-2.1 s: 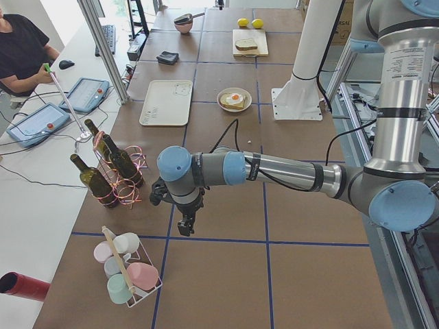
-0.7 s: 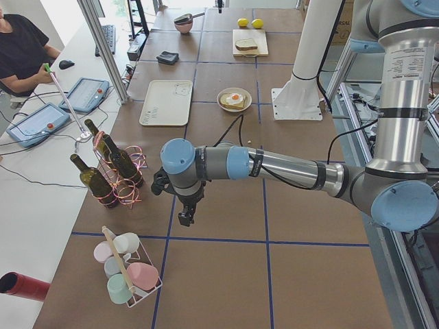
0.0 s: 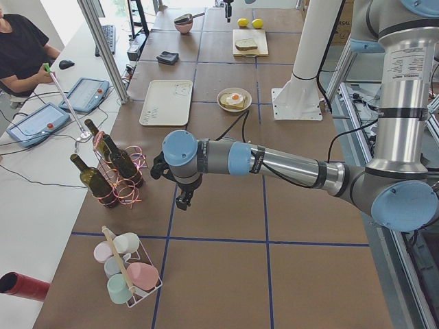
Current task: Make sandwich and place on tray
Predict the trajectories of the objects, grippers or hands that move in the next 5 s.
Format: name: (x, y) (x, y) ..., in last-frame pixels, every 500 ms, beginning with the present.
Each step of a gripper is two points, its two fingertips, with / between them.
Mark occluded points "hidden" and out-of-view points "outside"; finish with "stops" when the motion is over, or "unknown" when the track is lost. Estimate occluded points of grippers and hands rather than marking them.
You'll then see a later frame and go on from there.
bread slice: (246, 45) (246, 45) (246, 45) (246, 45) (246, 45) (245, 46) (239, 50) (234, 54) (231, 61) (231, 76) (232, 92)
robot's right gripper: (229, 25)/(228, 20) (237, 34)/(236, 30) (241, 40)/(240, 37) (243, 43)/(242, 40) (243, 44)/(243, 43) (243, 44)/(243, 44) (244, 43)/(244, 43) (238, 45)/(238, 45) (227, 61)/(227, 61) (226, 83)/(226, 83) (229, 90)/(230, 90)

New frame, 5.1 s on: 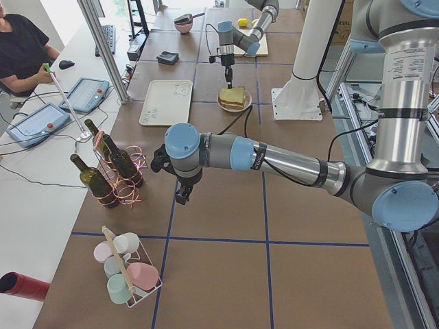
robot's left gripper: (187, 199)/(198, 176) (186, 198)/(198, 176) (184, 183)/(194, 161) (203, 142)/(208, 125) (225, 114)/(228, 101) (231, 115)/(233, 106) (230, 115)/(232, 108) (231, 113)/(232, 108) (232, 114)/(233, 109) stops
robot's right gripper: (230, 91)/(230, 90) (231, 91)/(231, 91) (229, 86)/(231, 84) (217, 62)/(221, 60) (214, 50)/(216, 47) (215, 47)/(217, 44) stops

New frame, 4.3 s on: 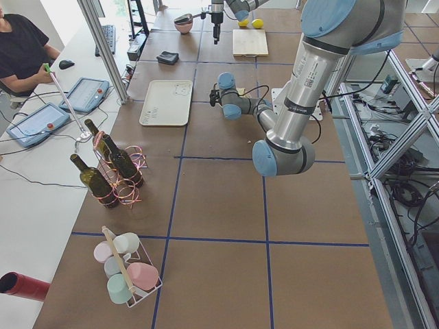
bread slice: (233, 96) (232, 92) (232, 88) (232, 84) (211, 87) (190, 89) (168, 92) stops
round plate with toast and egg: (234, 100) (234, 96) (233, 92) (233, 89) (213, 91) (192, 93) (170, 95) stops
robot's left gripper: (233, 114)/(233, 110) (233, 114)/(234, 111) (234, 109)/(234, 109) (231, 99)/(231, 99) (211, 94)/(210, 93) (186, 102)/(185, 101) (180, 105)/(179, 104) (180, 108)/(178, 104) (181, 114)/(179, 109) (187, 136)/(187, 130) (170, 179)/(175, 172)
robot's right gripper: (217, 46)/(218, 43) (217, 46)/(219, 43) (217, 46)/(219, 43) (218, 45)/(220, 42) (219, 43)/(221, 41) (220, 42)/(222, 39) (221, 40)/(223, 38) (221, 40)/(223, 38) (220, 38)/(222, 35) (217, 30)/(218, 27) (217, 16)/(216, 12)

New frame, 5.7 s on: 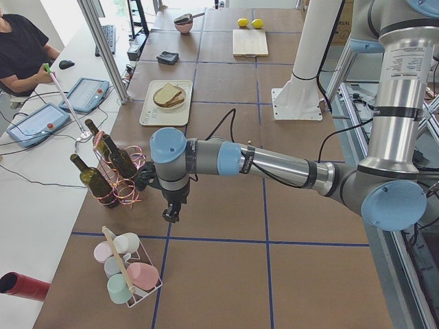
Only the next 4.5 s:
robot's left gripper: (177, 219)/(183, 205) (199, 232)/(207, 207) (200, 234)/(208, 210) (202, 237)/(209, 212) (209, 239)/(215, 214) (209, 239)/(214, 213) stops

